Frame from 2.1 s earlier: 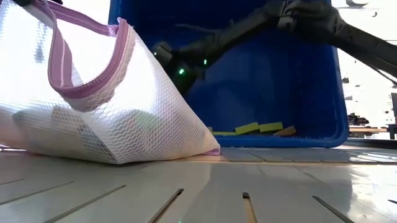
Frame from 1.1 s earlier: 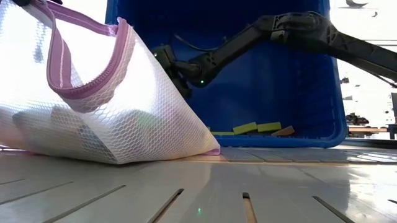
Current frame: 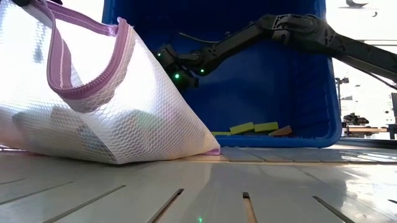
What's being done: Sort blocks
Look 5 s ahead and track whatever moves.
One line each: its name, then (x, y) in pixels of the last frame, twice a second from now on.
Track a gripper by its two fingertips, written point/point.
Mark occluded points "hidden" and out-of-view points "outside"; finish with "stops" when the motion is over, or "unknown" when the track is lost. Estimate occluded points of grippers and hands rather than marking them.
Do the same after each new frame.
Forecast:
robot's right gripper: (136, 127)/(146, 126) (138, 119)/(150, 122) (139, 121)/(151, 127) (127, 118)/(138, 128) (136, 116)/(143, 125) (156, 140)/(157, 141) (147, 124)/(147, 124) (149, 137)/(149, 137) (146, 136)/(146, 136) (146, 136)/(146, 136) (149, 125)/(149, 125)

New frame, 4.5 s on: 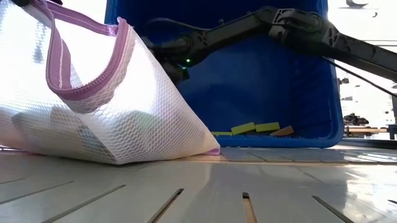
blue plastic bin: (223, 65) (223, 65) (223, 65) (223, 65) (221, 64) (218, 65) (215, 65) (214, 65) (212, 65) stops
orange block: (282, 132) (282, 132) (282, 132) (282, 132) (281, 131) (278, 132) (276, 132) (275, 132) stops
robot's right gripper: (146, 136)/(146, 136) (149, 125)/(149, 125) (160, 138)/(160, 138) (141, 115)/(141, 115) (155, 140)/(155, 140) (145, 122)/(145, 122) (147, 141)/(147, 141) (141, 140)/(141, 140) (133, 120)/(133, 120) (132, 140)/(132, 140) (148, 129)/(148, 129)

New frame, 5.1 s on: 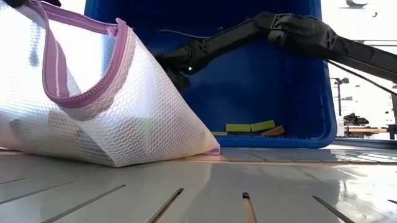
yellow lighter: (215, 133) (217, 133) (220, 133) (221, 133) (223, 133) (223, 133) (223, 133) (223, 133) (223, 133) (224, 133) (231, 134)
robot's right gripper: (155, 134)/(155, 134) (154, 132)/(154, 132) (163, 137)/(163, 137) (187, 112)/(187, 112) (195, 141)/(195, 141) (187, 127)/(187, 127) (195, 144)/(195, 144) (207, 111)/(207, 111) (227, 113)/(227, 113) (234, 131)/(234, 131) (239, 135)/(239, 135)

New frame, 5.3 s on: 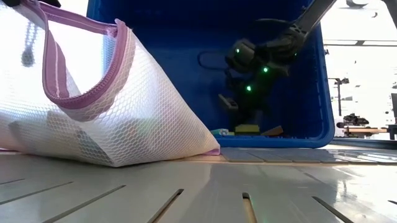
teal lighter: (218, 132) (219, 133) (220, 133) (219, 133) (219, 133) (222, 132) (229, 142) stops
yellow lighter: (231, 134) (241, 133) stops
yellow lighter: hidden hidden hidden hidden hidden (212, 131) (222, 132) stops
robot's right gripper: (231, 137)/(231, 137) (231, 147)/(231, 147) (226, 135)/(226, 135) (222, 127)/(222, 127) (213, 137)/(213, 137) (216, 132)/(216, 132) (245, 127)/(245, 127) (239, 135)/(239, 135) (252, 139)/(252, 139) (250, 127)/(250, 127) (262, 144)/(262, 144)

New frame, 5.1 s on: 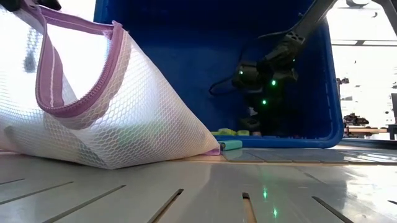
yellow lighter: (243, 133) (234, 133) (234, 133) (234, 133) (234, 133) (240, 133) (245, 133) stops
robot's right gripper: (261, 146)/(261, 146) (253, 124)/(253, 124) (243, 141)/(243, 141) (234, 120)/(234, 120) (231, 143)/(231, 143) (221, 108)/(221, 108) (216, 99)/(217, 99) (234, 114)/(238, 115) (235, 135)/(241, 135) (237, 148)/(244, 147) (237, 148)/(241, 148)

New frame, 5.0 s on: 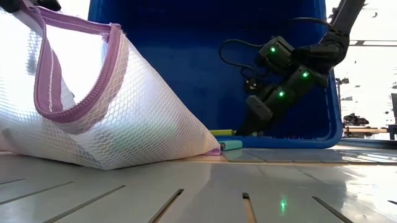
yellow lighter: (245, 133) (241, 96) (221, 29) (152, 4) (107, 9) (88, 35) (77, 79) (103, 107) (114, 118) stops
robot's right gripper: (237, 148)/(241, 148) (238, 114)/(241, 114) outside outside (90, 25)/(103, 35) (88, 24)/(107, 37) outside (231, 91)/(223, 89) (235, 142)/(225, 138) (233, 154)/(222, 150) (229, 167)/(223, 164)

